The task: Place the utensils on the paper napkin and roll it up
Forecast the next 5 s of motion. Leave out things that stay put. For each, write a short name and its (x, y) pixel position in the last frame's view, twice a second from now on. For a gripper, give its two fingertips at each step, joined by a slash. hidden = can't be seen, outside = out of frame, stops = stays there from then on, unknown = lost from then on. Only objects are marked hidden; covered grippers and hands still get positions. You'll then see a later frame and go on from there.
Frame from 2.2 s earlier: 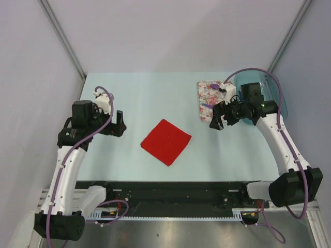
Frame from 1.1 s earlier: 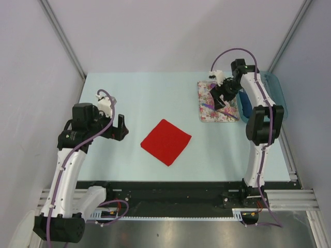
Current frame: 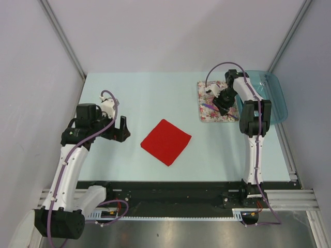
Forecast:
iridescent purple knife: (220, 111) (220, 111) (218, 110) (217, 108) (216, 103) (205, 102) (184, 112) (169, 123) (166, 130) stops
robot's left gripper: (113, 129)/(129, 133) (113, 129)/(129, 134) (111, 128)/(127, 132) (106, 126)/(124, 129) (103, 125)/(121, 126) (101, 127)/(119, 126) (103, 126)/(121, 125) (111, 119)/(128, 118) (114, 121)/(129, 120) stops
robot's right gripper: (222, 115)/(225, 110) (223, 114)/(224, 112) (223, 113)/(223, 113) (221, 111)/(221, 111) (220, 106)/(220, 106) (207, 106)/(207, 106) (184, 116)/(184, 116) (169, 128)/(169, 128) (167, 133)/(167, 133) (167, 135)/(167, 135) (165, 135)/(169, 135)

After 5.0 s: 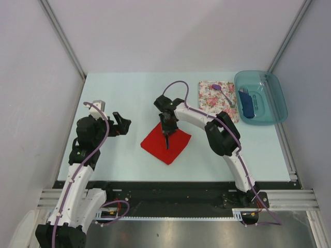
iridescent spoon: (223, 95) (223, 95) (223, 95) (223, 95) (222, 95) (217, 87) (199, 58) (162, 73) (139, 92) (130, 98) (127, 102)
robot's left gripper: (114, 121)/(129, 120) (113, 122)/(129, 121) (114, 120)/(130, 120) (116, 122)/(132, 122) (117, 122)/(132, 123) (116, 120)/(131, 120) (117, 103)/(132, 110) (118, 88)/(126, 102) (118, 86)/(123, 98) (125, 87)/(128, 100) (130, 89)/(132, 98)
robot's right gripper: (165, 135)/(169, 135) (165, 121)/(174, 119) (214, 87)/(228, 85) (216, 96)/(226, 93) (216, 97)/(226, 94) (218, 98)/(218, 98) (197, 59)/(197, 59) (154, 93)/(154, 93) (142, 97)/(142, 97) (132, 105)/(132, 105) (130, 108)/(130, 108)

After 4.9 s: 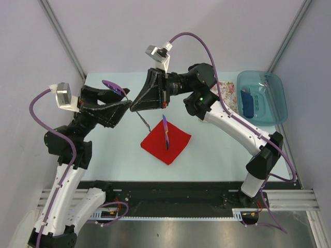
iridescent spoon: (127, 102) (127, 101) (130, 97) (142, 94) (155, 110) (161, 124) (163, 128) stops
robot's left gripper: (129, 88)/(131, 98) (131, 93)/(131, 96) (134, 94)/(134, 94) (143, 88)/(143, 88) (156, 109)/(156, 109) (162, 123)/(162, 123) (164, 126)/(164, 126) (164, 127)/(164, 127) (162, 127)/(164, 126) (159, 114)/(169, 112) (159, 139)/(167, 156)
robot's right gripper: (130, 108)/(130, 108) (129, 107)/(129, 107) (134, 105)/(130, 102) (159, 89)/(164, 81) (182, 111)/(194, 102) (187, 109)/(201, 102) (186, 110)/(199, 103) (186, 110)/(199, 104) (186, 110)/(199, 104) (186, 110)/(199, 105) (186, 117)/(196, 115)

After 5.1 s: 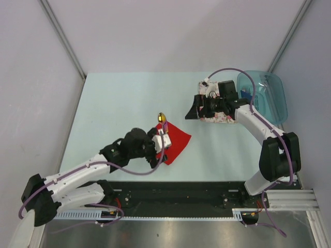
robot's left gripper: (160, 142)/(167, 159) (169, 152)/(170, 166) (171, 156)/(170, 167) (169, 161)/(168, 164) (170, 155)/(170, 155) (169, 143)/(169, 143) (166, 139)/(166, 139) (166, 140)/(166, 140) (166, 138)/(166, 138) (166, 138)/(166, 138) (157, 127)/(163, 135)
robot's right gripper: (186, 117)/(196, 116) (185, 118)/(195, 117) (185, 118)/(195, 117) (186, 117)/(196, 117) (186, 118)/(195, 119) (185, 120)/(193, 121) (182, 126)/(188, 128) (180, 137)/(183, 138) (176, 142)/(177, 143) (175, 146)/(176, 146) (176, 147)/(176, 147)

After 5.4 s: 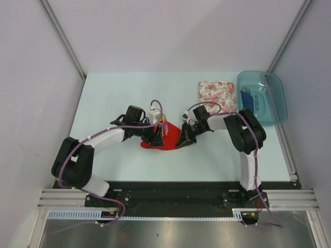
robot's left gripper: (157, 139)/(164, 145) (159, 144)/(163, 147) (160, 148)/(161, 149) (156, 146)/(159, 147) (156, 140)/(159, 142) (162, 144)/(164, 144) stops
robot's right gripper: (176, 147)/(176, 147) (176, 146)/(176, 147) (177, 146)/(177, 147) (177, 146)/(177, 147) (177, 147)/(177, 147) (177, 146)/(177, 146) (175, 145)/(175, 145) (172, 145)/(172, 145) (177, 133)/(183, 135) (187, 136)/(194, 138) (186, 140)/(187, 141)

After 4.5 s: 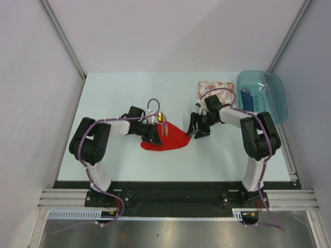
red paper napkin: (166, 138) (166, 138) (164, 138) (160, 138) stops
robot's left gripper: (161, 144)/(162, 144) (161, 144)/(163, 144) (161, 144)/(163, 144) (161, 144)/(163, 144) (155, 142)/(158, 142) (148, 139)/(151, 138) (150, 134)/(153, 133) (155, 133)/(157, 132) (156, 139)/(157, 139) stops
robot's right gripper: (187, 136)/(194, 138) (186, 140)/(187, 141) (179, 139)/(179, 139) (165, 139)/(165, 139) (161, 142)/(161, 142) (157, 144)/(157, 144) (155, 143)/(157, 144) (154, 142)/(156, 144) (154, 143)/(156, 144) (159, 132)/(159, 132) (162, 146)/(162, 146)

